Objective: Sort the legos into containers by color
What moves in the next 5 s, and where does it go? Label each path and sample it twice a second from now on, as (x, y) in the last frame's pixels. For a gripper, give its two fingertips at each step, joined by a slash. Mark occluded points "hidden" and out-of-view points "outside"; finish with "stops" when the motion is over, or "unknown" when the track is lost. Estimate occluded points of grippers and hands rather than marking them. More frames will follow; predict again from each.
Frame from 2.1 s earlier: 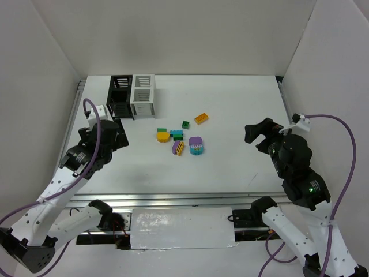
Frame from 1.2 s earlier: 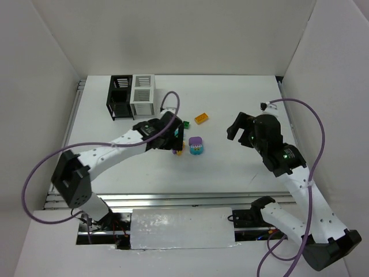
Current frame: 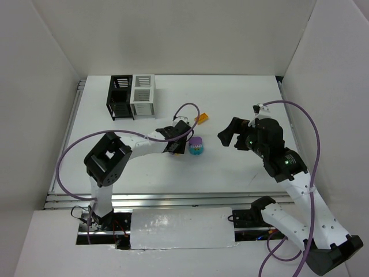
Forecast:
purple rounded lego brick: (174, 147) hidden (181, 151) (182, 151) (185, 150) (195, 155) (195, 163) (194, 166) (193, 167) (185, 154) (167, 125)
yellow lego with black stripes: (178, 148) (179, 144) (183, 155) hidden (188, 154) (200, 159) (200, 166) (199, 168) (199, 168) (199, 167) (199, 159)
robot's left gripper: (170, 148)/(180, 150) (173, 145)/(182, 149) (180, 151)/(187, 157) (180, 152)/(187, 160) (176, 146)/(190, 160) (167, 133)/(183, 142) (186, 154)/(190, 170) (192, 158)/(194, 172) (196, 162)/(197, 170) (194, 162)/(195, 169) (142, 96)/(150, 96)
robot's right gripper: (219, 134)/(237, 137) (214, 131)/(231, 135) (181, 150)/(195, 151) (179, 153)/(185, 153) (187, 148)/(193, 147) (200, 153)/(203, 148) (198, 168)/(197, 161) (198, 170)/(196, 162) (197, 169)/(195, 161) (198, 170)/(196, 161) (196, 152)/(199, 146)

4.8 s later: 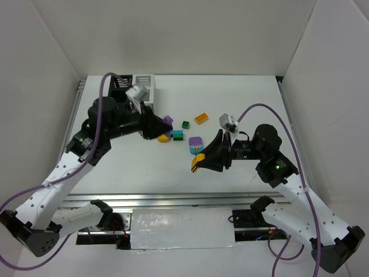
yellow lego with black stripes: (198, 163) (200, 152) (202, 147) (200, 150) (199, 151) (196, 150) (191, 135) (194, 144) (191, 142) (186, 129) (172, 100)
robot's left gripper: (169, 124)/(173, 128) (116, 83)/(123, 80) (114, 79)/(121, 77) (112, 71)/(119, 69) (111, 76)/(122, 72) (109, 73)/(125, 65) (159, 93)/(171, 94) (186, 130)/(186, 138) (189, 134)/(187, 143) (191, 139)/(191, 143) (178, 112)/(181, 114)
robot's right gripper: (196, 163)/(196, 155) (198, 141)/(202, 137) (201, 145)/(206, 141) (197, 149)/(202, 145) (197, 148)/(202, 145) (195, 147)/(200, 144) (190, 129)/(194, 127) (195, 144)/(193, 136) (191, 141)/(190, 135) (189, 136)/(189, 130) (204, 112)/(213, 108)

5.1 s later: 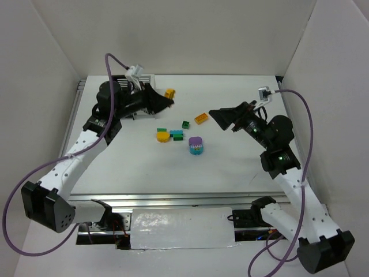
yellow lego with black stripes: (170, 96) (151, 67) (142, 65) (141, 68) (143, 71) hidden hidden hidden hidden hidden hidden
robot's left gripper: (170, 100)/(174, 102) (145, 66)/(152, 65) (135, 69)/(141, 68) (138, 73)/(145, 72) (139, 75)/(146, 74) (139, 80)/(147, 79) (132, 76)/(148, 72) (143, 81)/(162, 76) (153, 130)/(172, 128) (152, 133)/(170, 131) (152, 134)/(168, 132)
robot's right gripper: (210, 110)/(220, 109) (214, 121)/(226, 123) (211, 124)/(223, 126) (209, 126)/(221, 128) (209, 126)/(221, 128) (208, 126)/(220, 128) (208, 127)/(219, 129) (209, 124)/(222, 129) (213, 124)/(228, 131) (210, 126)/(225, 132) (209, 129)/(223, 134)

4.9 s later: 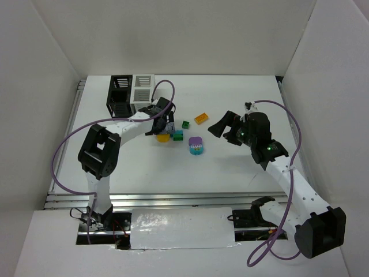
yellow rounded lego brick: (163, 137) (162, 137) (161, 138) (160, 137) (174, 141) (178, 146) (179, 147) (179, 146) (180, 146) (182, 146) (172, 130)
green lego brick: hidden hidden hidden hidden (182, 139) (183, 144) (185, 146) (185, 145) (189, 141) (194, 135) (201, 131)
robot's left gripper: (152, 134)/(169, 132) (153, 135)/(168, 134) (154, 137)/(166, 136) (152, 137)/(165, 137) (172, 140)/(183, 146) (178, 143)/(186, 153) (179, 145)/(187, 155) (180, 144)/(187, 154) (179, 144)/(187, 154) (182, 139)/(189, 150) (167, 126)/(178, 133)
robot's right gripper: (209, 129)/(223, 135) (209, 129)/(223, 135) (208, 129)/(222, 135) (205, 129)/(218, 135) (191, 122)/(204, 127) (182, 138)/(190, 140) (183, 141)/(194, 143) (182, 141)/(192, 143) (180, 145)/(186, 145) (185, 139)/(191, 140) (200, 131)/(205, 131)

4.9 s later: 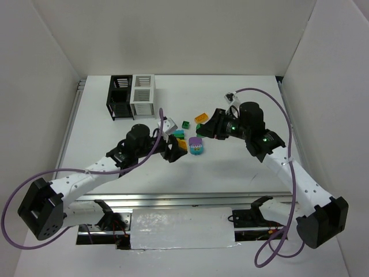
yellow rounded lego brick: (181, 144) (147, 89) (133, 65) (134, 65) hidden hidden hidden hidden hidden (145, 85) hidden
green lego brick: (200, 130) (204, 134) (205, 136) (205, 138) (206, 141) (207, 144) (206, 147) (205, 148) (204, 148) (201, 146) (198, 144)
robot's left gripper: (179, 140)/(187, 151) (136, 70)/(150, 67) (129, 74)/(143, 69) (136, 74)/(148, 70) (140, 78)/(152, 76) (140, 78)/(152, 75) (139, 81)/(152, 79) (136, 80)/(149, 78) (133, 80)/(149, 77) (139, 72)/(155, 67) (188, 116)/(194, 123)
robot's right gripper: (197, 131)/(202, 131) (202, 133)/(207, 134) (202, 135)/(208, 136) (200, 137)/(206, 137) (203, 142)/(208, 142) (204, 144)/(209, 144) (203, 147)/(208, 147) (202, 148)/(207, 148) (201, 148)/(206, 148) (199, 147)/(203, 147) (195, 144)/(196, 141)

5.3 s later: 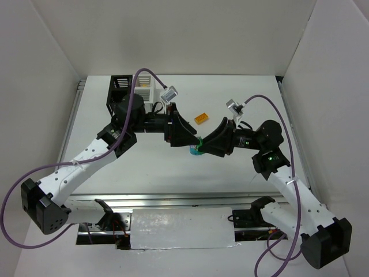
green lego brick: (199, 144) (199, 144) (199, 144) (187, 121) hidden hidden hidden hidden hidden hidden hidden
robot's left gripper: (196, 132)/(200, 140) (200, 135)/(204, 141) (202, 137)/(203, 140) (186, 113)/(190, 115) (147, 79)/(155, 78) (135, 86)/(142, 84) (132, 88)/(142, 85) (128, 90)/(144, 86) (170, 94)/(188, 95) (178, 118)/(193, 121) (179, 120)/(192, 122)
robot's right gripper: (199, 147)/(198, 142) (199, 147)/(199, 141) (199, 145)/(199, 140) (197, 144)/(201, 134) (201, 141)/(212, 136) (204, 145)/(216, 142) (203, 147)/(214, 144) (202, 146)/(213, 145) (212, 139)/(226, 143) (218, 136)/(233, 141) (218, 137)/(232, 142)

